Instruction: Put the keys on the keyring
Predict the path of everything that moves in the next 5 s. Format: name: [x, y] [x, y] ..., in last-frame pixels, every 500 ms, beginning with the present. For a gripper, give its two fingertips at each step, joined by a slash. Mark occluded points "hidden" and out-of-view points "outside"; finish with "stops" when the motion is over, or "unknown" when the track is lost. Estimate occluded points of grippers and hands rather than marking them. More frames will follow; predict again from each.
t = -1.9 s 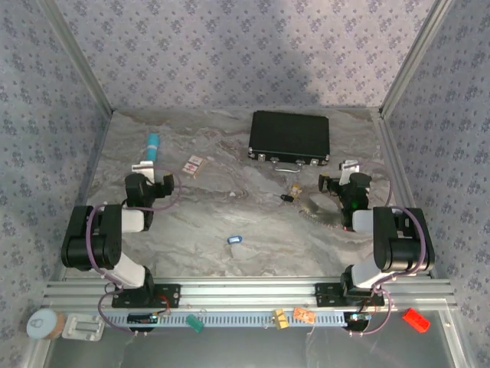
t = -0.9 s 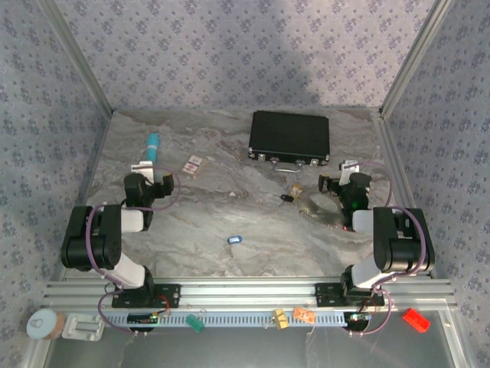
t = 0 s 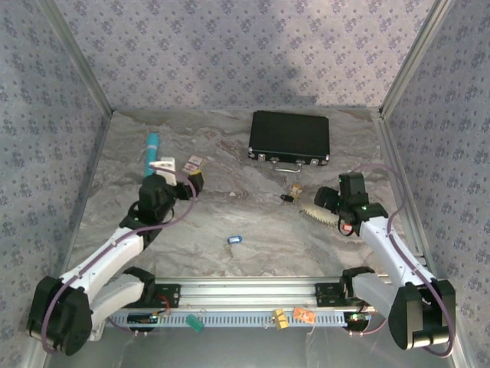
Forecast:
large metal keyring: [319, 207] [319, 207] [319, 207] [319, 207] [319, 207] [319, 207] [317, 206] [310, 211] [302, 217] [295, 222] [295, 222]
key with yellow tag: [296, 189] [296, 189] [296, 189] [296, 189] [296, 189] [296, 189] [294, 190] [287, 195] [279, 200] [273, 205] hidden
key with black tag: [286, 198] [286, 198] [286, 198] [286, 198] [286, 198] [286, 198] [285, 200] [278, 204] [271, 209] [266, 212] [266, 213]
key with red tag: [348, 228] hidden hidden [348, 228] [348, 228] [348, 228] [348, 228] [341, 230] [332, 232] [325, 234] [325, 234]
robot's left gripper: [171, 171]/[196, 171] [213, 192]/[237, 196] [223, 196]/[246, 200] [221, 195]/[245, 199] [219, 194]/[242, 197] [217, 195]/[241, 198] [216, 195]/[240, 198] [216, 195]/[240, 198] [209, 193]/[234, 196] [200, 194]/[225, 197] [198, 195]/[223, 197]
robot's right gripper: [321, 196]/[342, 205] [314, 213]/[326, 218] [307, 202]/[315, 207] [301, 205]/[309, 210] [299, 192]/[308, 195] [299, 200]/[317, 201] [297, 203]/[318, 205] [275, 217]/[294, 216] [266, 206]/[278, 198] [263, 196]/[269, 190] [264, 212]/[269, 207]

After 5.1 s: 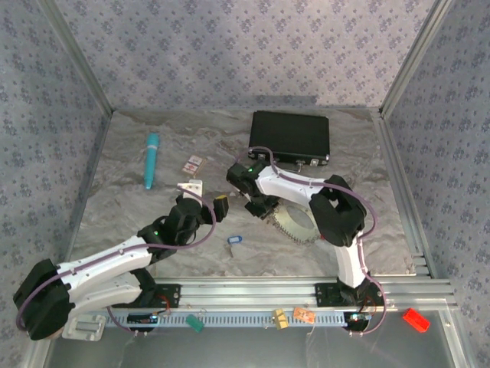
large metal keyring: [295, 222] [295, 222] [295, 222] [293, 220] [292, 218] [279, 218] [280, 220] [282, 223] [283, 224] [279, 221] [278, 221]
key with black tag: [266, 213] [266, 214] [266, 214] hidden hidden [262, 211] [260, 215] [259, 220] [257, 222] [253, 220] [250, 222]
key with red tag: [325, 234] hidden hidden hidden [319, 235] [310, 236] stops
robot's left gripper: [198, 195]/[223, 197] [198, 195]/[223, 197] [197, 196]/[222, 198] [197, 196]/[222, 198] [201, 185]/[222, 193] [241, 198]/[246, 207] [252, 206]/[255, 213] [244, 206]/[248, 215] [217, 193]/[225, 201] stops
robot's right gripper: [266, 214]/[271, 209] [267, 214]/[271, 210] [271, 213]/[274, 211] [274, 210]/[274, 210] [275, 199]/[275, 199] [266, 203]/[266, 203] [263, 203]/[263, 203] [261, 208]/[261, 208] [260, 210]/[260, 210] [256, 208]/[262, 203] [283, 224]/[289, 221]

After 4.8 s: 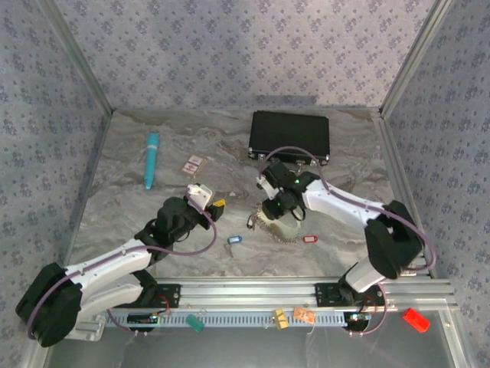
robot's right gripper: [269, 212]/[275, 208] [292, 234]/[298, 232] [290, 241]/[297, 237] [288, 241]/[296, 237] [289, 239]/[295, 235] [291, 234]/[295, 232] [289, 234]/[297, 231] [288, 223]/[295, 219] [288, 227]/[292, 222] [289, 236]/[292, 229] [291, 240]/[294, 233]

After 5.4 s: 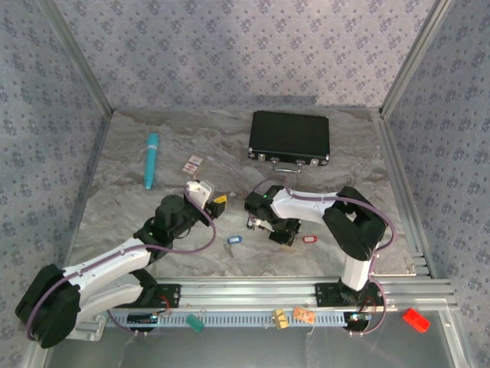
large metal keyring: [278, 221] [278, 221] [278, 220] [271, 212] [259, 199] [247, 195] [235, 201] [227, 206] stops
key with yellow tag: hidden hidden hidden hidden hidden [238, 197] [236, 207] [235, 212] stops
key with black tag: [250, 222] [250, 222] [250, 222] [249, 218] [240, 209] [238, 208] [236, 218] [234, 224] stops
key with red tag: [309, 238] [309, 238] [309, 238] hidden hidden [252, 199] hidden hidden hidden hidden hidden
robot's left gripper: [215, 189]/[225, 197] [215, 189]/[225, 197] [215, 189]/[225, 197] [213, 186]/[223, 194] [208, 171]/[217, 179] [218, 181]/[224, 190] [217, 183]/[221, 191] [218, 188]/[221, 195] [218, 190]/[220, 197] [220, 194]/[221, 197] [219, 196]/[219, 196]
robot's right gripper: [292, 241]/[295, 234] [293, 238]/[295, 234] [294, 235]/[295, 235] [285, 219]/[285, 218] [260, 197]/[260, 197] [244, 190]/[244, 190] [232, 192]/[232, 192] [223, 193]/[223, 192] [222, 194]/[222, 194] [221, 195]/[221, 195] [230, 194]/[230, 185]

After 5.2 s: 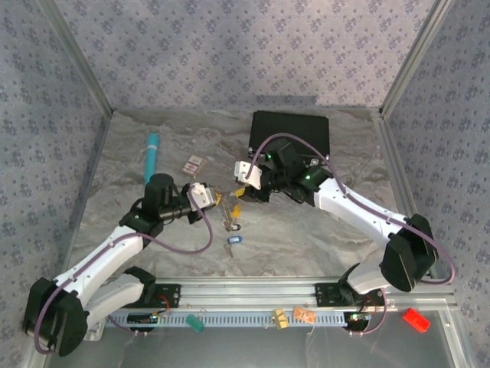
robot's right gripper: [236, 193]/[237, 184] [229, 205]/[230, 196] [227, 205]/[227, 198] [226, 204]/[226, 201] [225, 204]/[225, 202] [225, 205]/[225, 203] [225, 205]/[225, 205] [225, 205]/[225, 205] [242, 205]/[245, 195] [248, 231]/[253, 223] [244, 230]/[251, 228]

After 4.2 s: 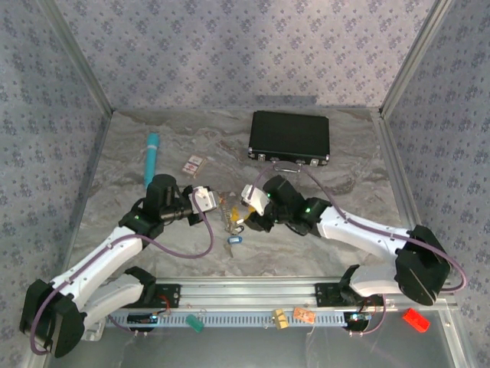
key with red tag: [222, 199] [218, 196] [214, 193] stops
key with blue tag: [233, 243] [233, 243] [233, 243] [233, 243] [233, 243] [233, 243] hidden hidden [256, 237] stops
robot's left gripper: [220, 200]/[220, 200] [213, 196]/[213, 196] stops
robot's right gripper: [245, 218]/[249, 210] [246, 230]/[253, 224] [238, 234]/[246, 233] [232, 240]/[238, 240] [229, 241]/[237, 240] [221, 242]/[230, 241] [226, 240]/[235, 239] [248, 236]/[258, 234] [255, 234]/[263, 235] [254, 229]/[263, 234] [250, 231]/[258, 235]

